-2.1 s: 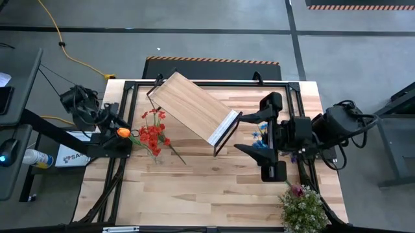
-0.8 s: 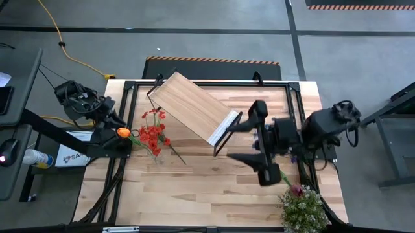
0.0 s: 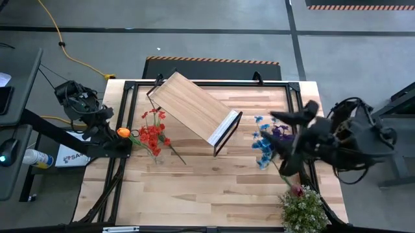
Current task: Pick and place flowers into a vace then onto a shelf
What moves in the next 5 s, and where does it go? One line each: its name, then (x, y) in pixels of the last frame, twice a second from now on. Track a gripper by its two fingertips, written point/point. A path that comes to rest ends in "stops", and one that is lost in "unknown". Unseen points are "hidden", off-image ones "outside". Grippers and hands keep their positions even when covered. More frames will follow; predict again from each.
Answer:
robot's right gripper: (260, 131)/(268, 113) (282, 104)/(294, 89) (276, 143)/(275, 124) (283, 112)/(289, 97) (303, 99)/(304, 88) (298, 119)/(298, 111) (295, 143)/(300, 137) (294, 146)/(299, 140) (287, 149)/(293, 142) (287, 151)/(294, 145) (294, 149)/(300, 144)

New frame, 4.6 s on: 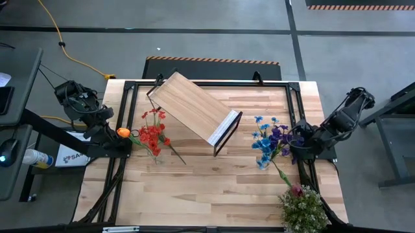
robot's left gripper: (112, 141)/(111, 143) (108, 144)/(107, 146) (110, 147)/(109, 148) (125, 149)/(125, 152) (128, 145)/(128, 147) (128, 143)/(130, 143) (115, 152)/(117, 152) (122, 148)/(123, 147) (126, 146)/(128, 145) (125, 147)/(127, 146) (127, 144)/(129, 143)
robot's right gripper: (289, 151)/(296, 145) (298, 145)/(304, 141) (296, 120)/(301, 118) (296, 96)/(297, 92) (300, 88)/(299, 82) (294, 91)/(293, 84) (296, 87)/(295, 79) (296, 89)/(295, 80) (299, 92)/(296, 83) (301, 96)/(296, 86) (309, 99)/(300, 88)

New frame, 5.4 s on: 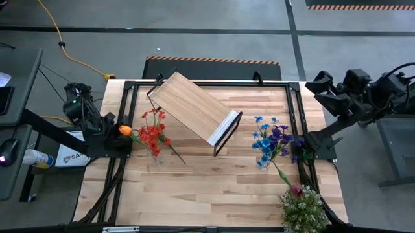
orange tulip: (136, 139) (136, 139) (136, 139) (136, 139) (137, 138) (138, 138) (138, 138) (139, 138) (144, 134) stops
robot's left gripper: (128, 140)/(129, 139) (137, 123)/(138, 121) (140, 121)/(140, 120) (143, 126)/(144, 124) (142, 121)/(143, 120) (143, 124)/(144, 123) (145, 128)/(145, 127) (143, 125)/(144, 123) (143, 122)/(144, 120) (142, 121)/(144, 120) (150, 121)/(152, 120)
robot's right gripper: (313, 97)/(303, 85) (314, 95)/(305, 84) (315, 94)/(306, 82) (314, 93)/(306, 81) (315, 94)/(306, 82) (316, 95)/(306, 83) (317, 93)/(308, 80) stops

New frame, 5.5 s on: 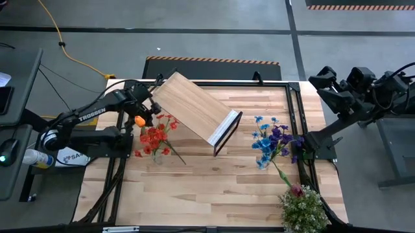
red artificial flower bunch: (160, 140) (160, 140) (160, 140) (160, 140) (160, 140) (160, 140) (160, 140) (160, 140) (159, 140) (158, 139) (154, 132)
robot's left gripper: (152, 126)/(154, 125) (153, 123)/(155, 122) (155, 129)/(157, 128) (156, 131)/(157, 130) (154, 138)/(161, 135) (154, 139)/(165, 134) (154, 142)/(165, 136) (156, 144)/(167, 140) (155, 143)/(161, 140) (155, 139)/(157, 139) (154, 134)/(155, 133)
robot's right gripper: (316, 91)/(307, 79) (316, 93)/(307, 80) (313, 96)/(304, 83) (316, 103)/(305, 89) (317, 105)/(306, 90) (318, 106)/(306, 91) (318, 106)/(307, 91) stops

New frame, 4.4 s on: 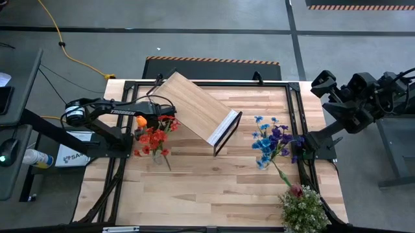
red artificial flower bunch: (159, 140) (155, 135) (150, 123) (141, 111) (132, 98) (128, 80) (125, 62) (125, 51) (106, 52) (99, 62) (88, 74)
orange tulip: (146, 133) (143, 134) (138, 137) stops
robot's left gripper: (156, 139)/(157, 139) (153, 136)/(154, 136) (155, 123)/(155, 123) (149, 112)/(149, 112) (134, 101)/(135, 100) (114, 74)/(114, 74) (112, 58)/(113, 57) (130, 58)/(131, 58) (108, 59)/(108, 58) (99, 66)/(99, 66) (78, 73)/(78, 73)
robot's right gripper: (321, 106)/(309, 91) (321, 105)/(309, 90) (321, 105)/(310, 90) (322, 105)/(310, 90) (323, 104)/(311, 88) (320, 106)/(309, 90) (319, 106)/(308, 90) (318, 106)/(308, 89) (314, 100)/(306, 85) (304, 100)/(297, 84) (302, 98)/(295, 82)

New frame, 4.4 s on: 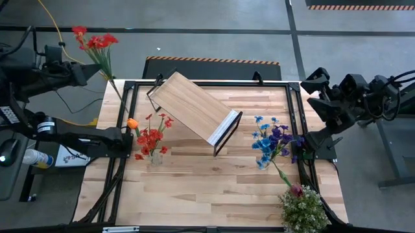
red artificial flower bunch: (101, 60) (90, 71) (79, 83) (73, 95) (87, 106) (101, 116) (112, 122) (114, 122) (119, 120) (120, 118) (115, 112)
robot's left gripper: (103, 65)/(104, 65) (79, 72)/(79, 72) (76, 80)/(76, 80) (73, 103)/(73, 104) (101, 115)/(101, 116) (102, 130)/(102, 131) (111, 129)/(112, 130) (114, 132)/(114, 133) (118, 126)/(118, 127) stops
robot's right gripper: (307, 100)/(299, 84) (302, 99)/(296, 83) (305, 93)/(299, 77) (312, 87)/(306, 71) (310, 89)/(305, 72) (310, 89)/(305, 72) (310, 91)/(305, 74) (309, 92)/(304, 75) (309, 96)/(304, 78) (309, 95)/(304, 77) (305, 97)/(300, 79)

